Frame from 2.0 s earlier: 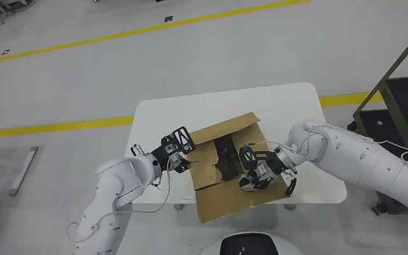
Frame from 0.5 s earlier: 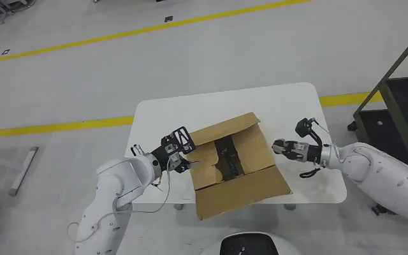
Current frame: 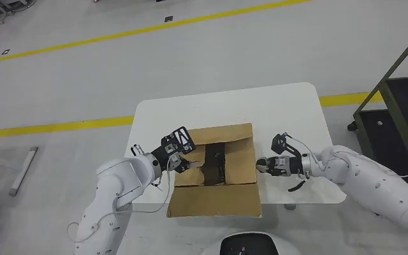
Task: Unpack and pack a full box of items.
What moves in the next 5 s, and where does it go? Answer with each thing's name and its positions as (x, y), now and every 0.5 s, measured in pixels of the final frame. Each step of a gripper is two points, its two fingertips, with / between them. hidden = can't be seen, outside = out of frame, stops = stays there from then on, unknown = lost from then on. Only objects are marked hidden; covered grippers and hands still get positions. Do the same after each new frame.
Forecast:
brown cardboard box: (216, 169) (216, 169) (216, 169) (214, 169) (213, 169) (212, 168) (213, 164) stops
robot's right gripper: (256, 166)/(256, 166) (256, 157)/(259, 145) (256, 154)/(267, 121) (246, 146)/(253, 115) (238, 127)/(238, 127) (239, 120)/(239, 119) (238, 115)/(241, 110) (238, 111)/(243, 106) (237, 113)/(248, 105) (236, 107)/(252, 81) (229, 119)/(230, 114)

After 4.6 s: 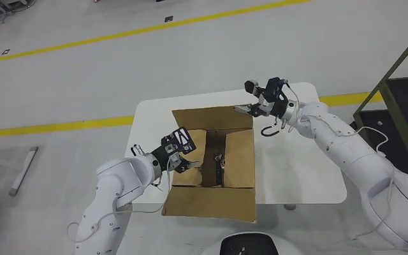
robot's left gripper: (178, 128)/(199, 165) (178, 128)/(199, 165) (178, 128)/(199, 165) (178, 128)/(199, 165) (178, 128)/(199, 165) (178, 128)/(199, 165) (178, 128)/(199, 165) (181, 126)/(205, 160) (183, 124)/(210, 158) (198, 142)/(225, 172) (187, 144)/(212, 168)
robot's right gripper: (235, 110)/(248, 82) (229, 121)/(229, 121) (234, 110)/(234, 110) (236, 111)/(236, 110) (233, 98)/(233, 98) (251, 92)/(251, 92) (262, 94)/(262, 93) (279, 102)/(279, 102) (279, 104)/(279, 104) (284, 112)/(284, 111) (284, 112)/(285, 112)

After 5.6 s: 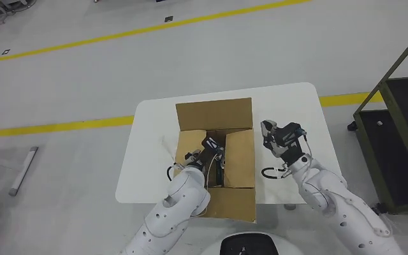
robot's left gripper: (197, 154)/(198, 155) (188, 146)/(202, 159) (163, 134)/(191, 157) (130, 134)/(161, 154) (128, 143)/(158, 162) (131, 134)/(165, 153) (168, 126)/(200, 153) (235, 148)/(261, 186) (235, 148)/(263, 182) (223, 149)/(246, 156) (220, 152)/(244, 158)
robot's right gripper: (262, 122)/(262, 122) (241, 137)/(241, 137) (241, 138)/(241, 138) (240, 138)/(240, 138) (239, 139)/(240, 139) (245, 123)/(246, 123) (282, 118)/(282, 118) (292, 125)/(293, 125) (280, 133)/(281, 133) (273, 142)/(273, 142) (269, 142)/(269, 142)

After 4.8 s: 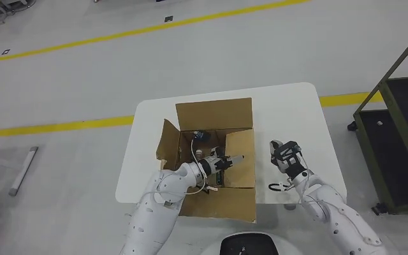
brown cardboard box: (212, 160) (212, 160) (212, 160) (213, 160) (216, 160) (219, 161) (221, 161) (222, 161) (222, 161) (221, 161) (227, 157)
clear plastic bottle: (197, 170) (197, 170) (197, 170) (197, 170) (198, 170) (200, 170) (200, 170) (200, 170) (200, 170) (200, 170) (205, 169)
robot's left gripper: (220, 152)/(244, 158) (216, 154)/(238, 153) (220, 159)/(240, 153) (228, 160)/(245, 154) (238, 155)/(253, 153) (263, 157)/(280, 169) (279, 164)/(301, 179) (275, 161)/(297, 172) (276, 165)/(298, 177) (275, 164)/(296, 176) (270, 156)/(292, 168)
robot's right gripper: (271, 142)/(271, 142) (267, 144)/(267, 144) (264, 146)/(264, 146) (260, 147)/(260, 147) (261, 145)/(261, 144) (288, 128)/(305, 127) (310, 128)/(338, 131) (307, 130)/(335, 131) (288, 127)/(302, 135) (283, 136)/(284, 136) (287, 129)/(287, 129)

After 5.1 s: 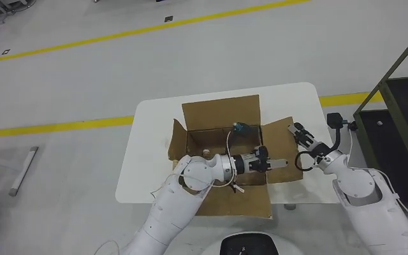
robot's left gripper: (266, 153)/(288, 164) (219, 135)/(240, 138) (193, 139)/(213, 137) (180, 139)/(202, 135) (172, 146)/(197, 139) (175, 141)/(201, 137) (206, 137)/(235, 144) (209, 138)/(238, 145) (210, 146)/(242, 156) (195, 153)/(228, 160) (196, 156)/(229, 163)
robot's right gripper: (289, 126)/(289, 126) (288, 127)/(289, 127) (289, 128)/(290, 128) (291, 129)/(291, 129) (291, 129)/(291, 129) (290, 128)/(291, 129) (303, 110)/(320, 115) (303, 111)/(321, 109) (309, 113)/(309, 113) stops

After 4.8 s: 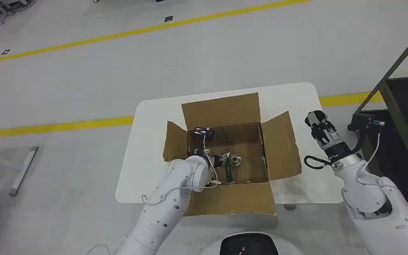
brown cardboard box: (228, 154) (228, 154) (228, 154) (228, 154) (228, 155) (228, 156) (228, 155) (228, 155) (232, 152) (237, 149) (241, 143)
clear plastic bottle: hidden hidden hidden (207, 168) (207, 168) (208, 168) (210, 166) (211, 163) (210, 159) (205, 154) (185, 142)
green-handled adjustable wrench: (228, 167) (228, 167) (228, 167) (228, 167) (228, 168) (228, 168) (228, 168) (228, 168) (231, 165) (235, 161) (240, 156)
round metal flange: (235, 161) (235, 161) (235, 161) (235, 161) (235, 161) (235, 162) (235, 161) (235, 161) (238, 158) (242, 155) (248, 151)
robot's left gripper: (195, 153)/(228, 160) (192, 161)/(225, 165) (194, 166)/(226, 168) (193, 167)/(224, 168) (193, 167)/(223, 168) (200, 169)/(215, 169) (203, 165)/(218, 165) (204, 161)/(220, 162) (202, 160)/(219, 161) (199, 151)/(217, 152) (179, 140)/(197, 139)
robot's right gripper: (309, 113)/(309, 113) (310, 113)/(310, 113) (307, 113)/(313, 114) (305, 116)/(313, 117) (306, 117)/(312, 118) (306, 118)/(312, 118) (295, 124)/(310, 126) (279, 132)/(298, 135) (285, 129)/(286, 129) (297, 120)/(297, 120) (303, 119)/(303, 119)

